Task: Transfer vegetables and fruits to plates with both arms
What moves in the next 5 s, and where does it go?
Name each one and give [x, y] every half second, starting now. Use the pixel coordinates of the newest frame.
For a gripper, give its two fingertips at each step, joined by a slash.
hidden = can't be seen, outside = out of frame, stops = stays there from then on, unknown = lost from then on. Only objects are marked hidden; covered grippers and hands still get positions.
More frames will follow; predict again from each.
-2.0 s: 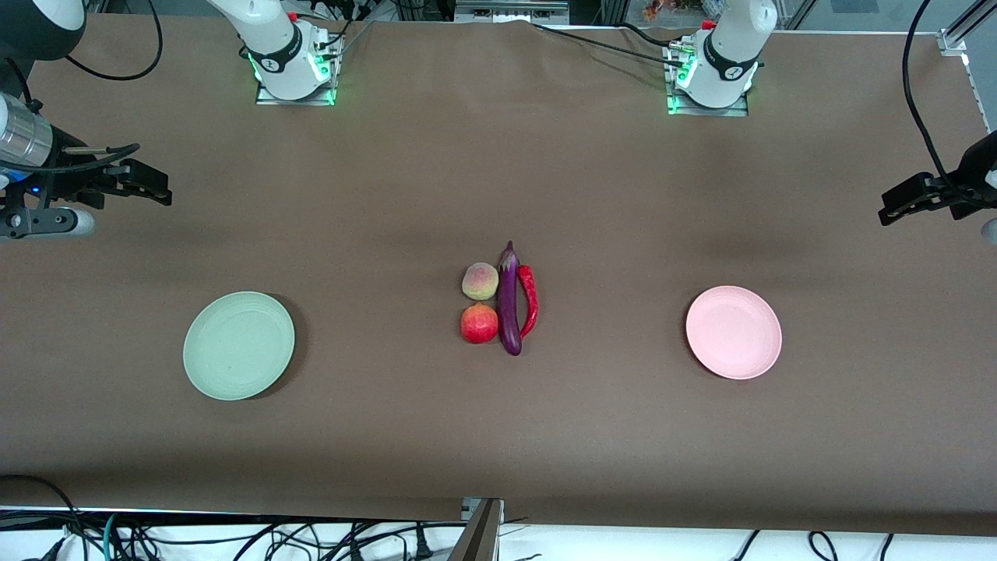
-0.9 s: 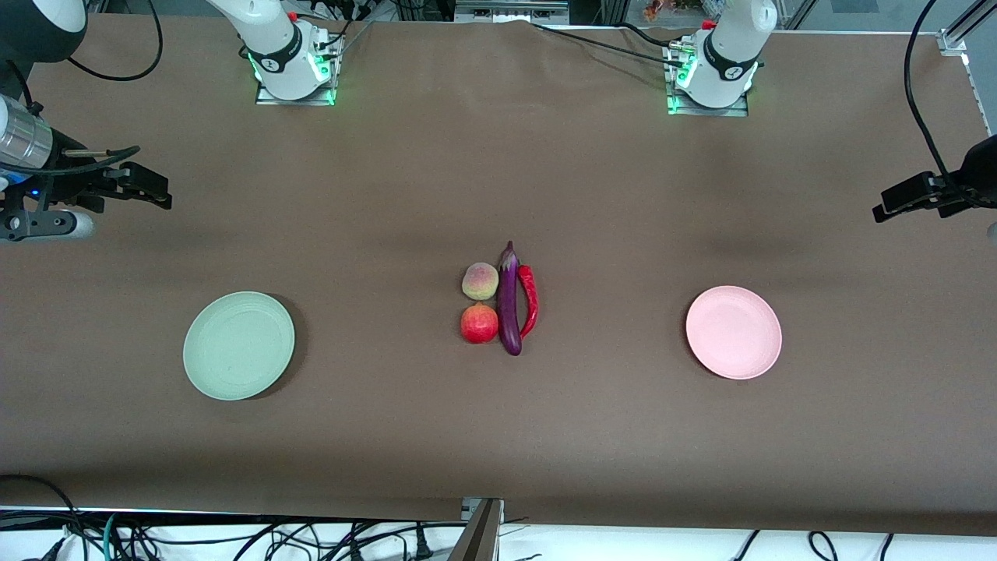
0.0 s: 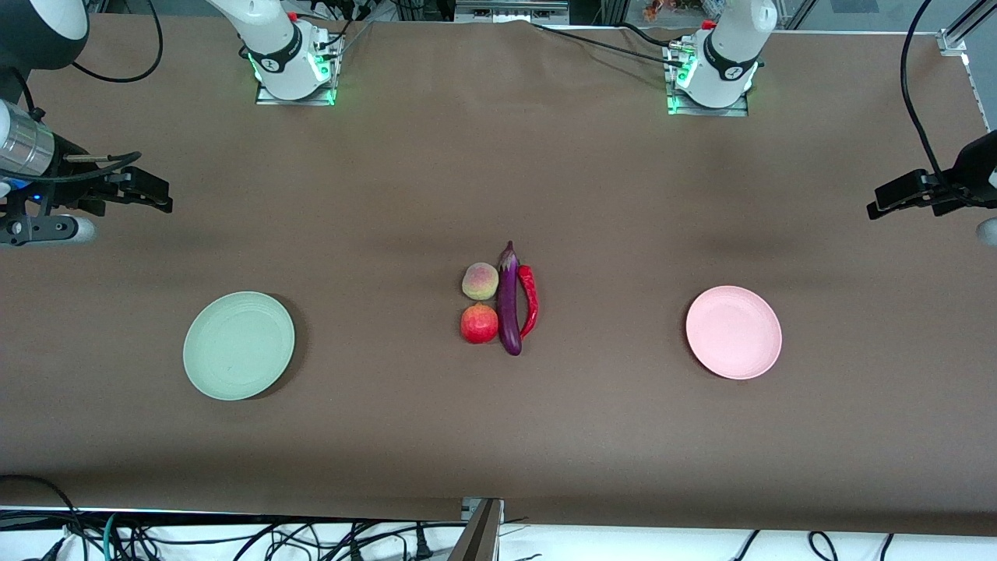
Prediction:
robot's left gripper: [868, 214]/[929, 210] [868, 213]/[929, 210] [868, 213]/[929, 209] [868, 213]/[929, 210] [868, 214]/[929, 210] [866, 214]/[927, 210] [865, 214]/[926, 210] [861, 215]/[921, 212] [850, 218]/[911, 216] [752, 228]/[806, 227] [615, 277]/[660, 269]
robot's right gripper: [106, 210]/[167, 207] [106, 210]/[167, 207] [105, 212]/[167, 209] [105, 214]/[167, 211] [104, 217]/[166, 214] [104, 219]/[166, 216] [106, 222]/[168, 219] [140, 232]/[197, 227] [235, 256]/[289, 253] [391, 277]/[437, 281] [445, 277]/[486, 283]

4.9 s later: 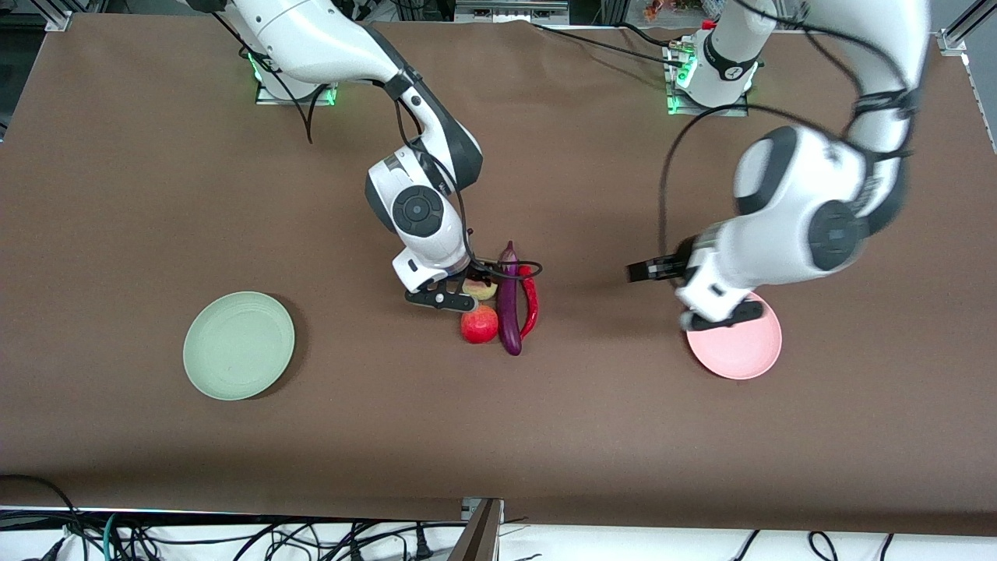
yellow-pink peach: [480, 280] [480, 280] [480, 280] [480, 280] [480, 280] [455, 284] [358, 313] [256, 337] [220, 346] stops
red chili pepper: [530, 299] [530, 299] [530, 299] [530, 299] [530, 299] [534, 301] [554, 312] [649, 332] [709, 340] [732, 340] [745, 340]
robot's left gripper: [632, 273]/[678, 266] [552, 297]/[592, 289] [547, 306]/[586, 297] [534, 303]/[571, 294] [521, 300]/[557, 290] [532, 302]/[552, 296] [548, 309]/[555, 307] [643, 337]/[651, 337] [741, 344]/[749, 346] [736, 345]/[743, 347] [739, 344]/[757, 352]
robot's right gripper: [445, 276]/[487, 282] [450, 278]/[491, 284] [453, 279]/[493, 285] [459, 275]/[498, 281] [464, 276]/[494, 280] [448, 278]/[480, 281] [343, 302]/[379, 300] [216, 332]/[251, 324] [205, 347]/[239, 340] [200, 349]/[240, 341] [240, 342]/[283, 336]

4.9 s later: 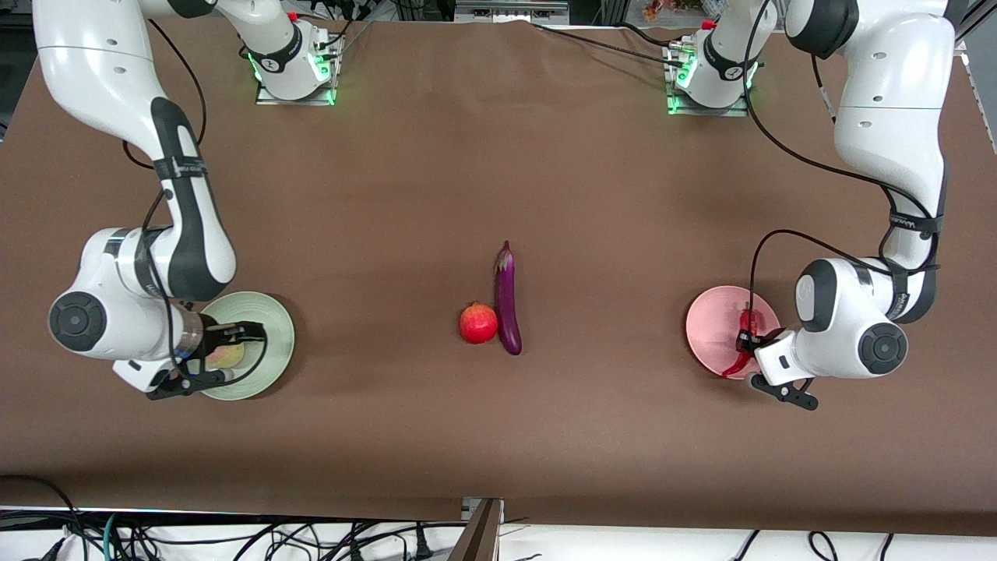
red pomegranate: [478, 323] [478, 323] [478, 323] [477, 324] [475, 327] [418, 338] [320, 350] [258, 346] [253, 342] stops
purple eggplant: [508, 299] [508, 299] [508, 299] [508, 299] [508, 299] [508, 299] [508, 299] [508, 299] [522, 306] [563, 318] [630, 320]
robot's left gripper: [742, 345]/[753, 350] [728, 336]/[764, 351] [674, 312]/[714, 319] [587, 301]/[628, 299] [537, 292]/[578, 286] [533, 294]/[574, 285] [493, 283]/[531, 273] [493, 293]/[521, 286] [499, 292]/[514, 288] [562, 316]/[577, 314] [685, 320]/[700, 324]
robot's right gripper: [213, 346]/[257, 337] [330, 328]/[372, 330] [440, 314]/[480, 320] [455, 314]/[494, 320] [460, 320]/[493, 325] [406, 339]/[441, 343] [298, 346]/[335, 343] [238, 344]/[274, 339] [235, 343]/[270, 338] [203, 340]/[249, 333] [134, 284]/[191, 274]

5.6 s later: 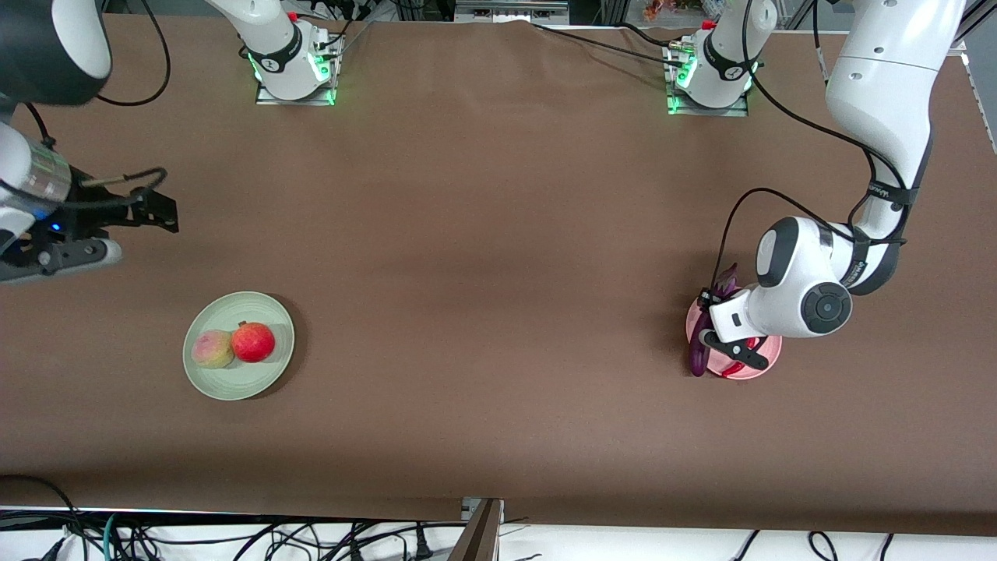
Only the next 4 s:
robot's left gripper: [706, 306]/[720, 312] [715, 307]/[729, 314] [729, 312]/[746, 321] [720, 308]/[757, 327] [716, 305]/[753, 322] [741, 278]/[785, 295] [791, 215]/[848, 233] [813, 197]/[876, 205] [815, 197]/[878, 203]
robot's right gripper: [110, 239]/[173, 227] [79, 199]/[145, 189] [99, 206]/[163, 195] [99, 206]/[163, 197] stops

